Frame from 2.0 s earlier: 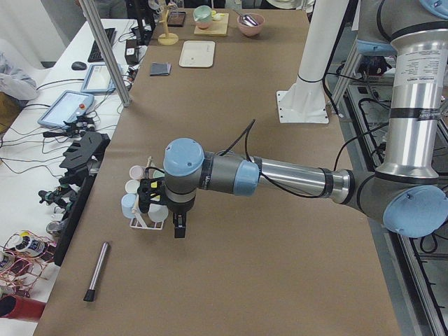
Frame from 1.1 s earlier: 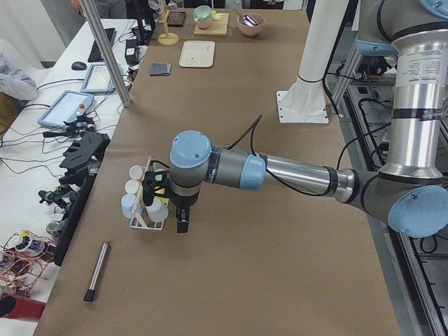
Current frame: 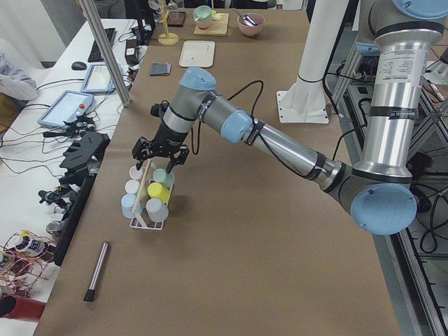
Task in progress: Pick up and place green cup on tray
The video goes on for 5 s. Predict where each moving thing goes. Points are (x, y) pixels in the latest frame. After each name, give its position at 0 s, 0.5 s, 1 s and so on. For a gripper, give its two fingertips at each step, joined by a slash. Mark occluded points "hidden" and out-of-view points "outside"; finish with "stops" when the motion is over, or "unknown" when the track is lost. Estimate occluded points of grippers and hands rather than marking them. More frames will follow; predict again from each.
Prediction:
robot's left gripper: (139, 169)/(166, 172) (131, 146)/(153, 165) (144, 137)/(157, 159) (153, 145)/(163, 165) (156, 159)/(164, 179) (163, 158)/(170, 177) (166, 163)/(173, 182) (165, 164)/(172, 183) (164, 164)/(171, 183) stops
robot's right gripper: (224, 4)/outside (222, 9)/(223, 3) (212, 21)/(214, 16) (206, 32)/(208, 26) (203, 39)/(205, 33) (203, 41)/(203, 35) (204, 42)/(203, 35) (205, 42)/(205, 36) stops

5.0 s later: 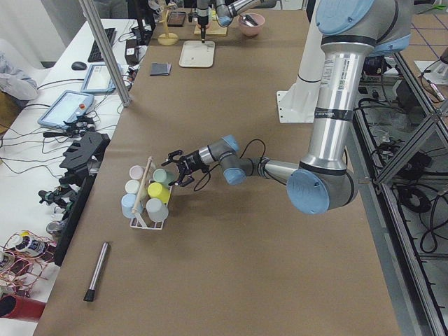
cream rectangular tray: (197, 54) (197, 54) (197, 54) (197, 54) (197, 54) (197, 54) (195, 51) (193, 48) (190, 46) (187, 48) (190, 70)
robot's right gripper: (204, 43)/(205, 39) (204, 43)/(204, 40) (204, 43)/(204, 41) (204, 43)/(204, 41) (203, 43)/(204, 41) (203, 43)/(203, 41) (203, 42)/(203, 42) (201, 39)/(201, 39) (195, 29)/(195, 29) (192, 34)/(192, 34) (195, 56)/(195, 56)

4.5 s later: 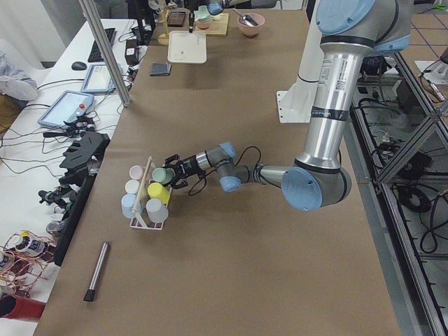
green cup: (164, 176) (163, 174) (162, 172) (159, 169) (156, 165) (154, 158) (154, 148) (155, 137) (161, 125) (167, 113) (177, 105)
cream rectangular tray: (187, 47) (190, 69) (193, 91) (197, 99) (202, 103) stops
robot's left gripper: (159, 171)/(162, 186) (158, 170)/(162, 184) (158, 167)/(160, 181) (156, 166)/(159, 180) (153, 161)/(154, 176) (150, 156)/(151, 171) (150, 148)/(151, 163) (150, 132)/(151, 148) (154, 120)/(157, 136) (161, 101)/(167, 114) (175, 97)/(184, 105)
robot's right gripper: (192, 33)/(192, 33) (194, 55)/(194, 55) (201, 76)/(201, 76) (209, 88)/(210, 88) (212, 89)/(212, 88) (212, 87)/(212, 87) (212, 87)/(212, 87) (209, 81)/(210, 79) (201, 63)/(204, 60) (208, 42)/(206, 35) (212, 21)/(207, 13)

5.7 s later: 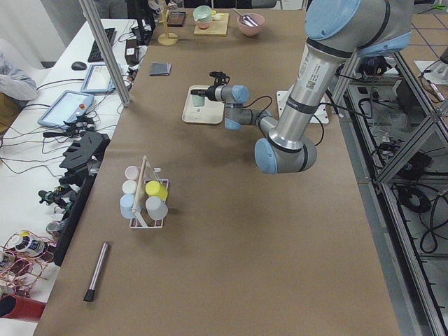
robot's left gripper: (192, 93)/(201, 95) (196, 93)/(205, 92) (197, 98)/(204, 93) (197, 98)/(204, 92) (198, 100)/(204, 93) (198, 101)/(205, 94) (198, 102)/(205, 95) (198, 102)/(205, 94) (198, 102)/(206, 94) (198, 94)/(206, 86) (193, 88)/(202, 79)

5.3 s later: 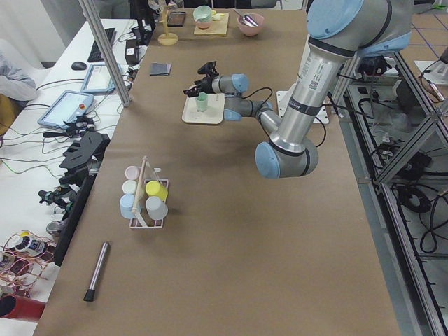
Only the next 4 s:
robot's left gripper: (185, 92)/(195, 84) (168, 104)/(179, 94) (142, 132)/(154, 117) (124, 177)/(136, 157) (138, 210)/(146, 186) (150, 232)/(156, 206) (161, 240)/(165, 214) (180, 248)/(182, 222) (197, 249)/(197, 223)

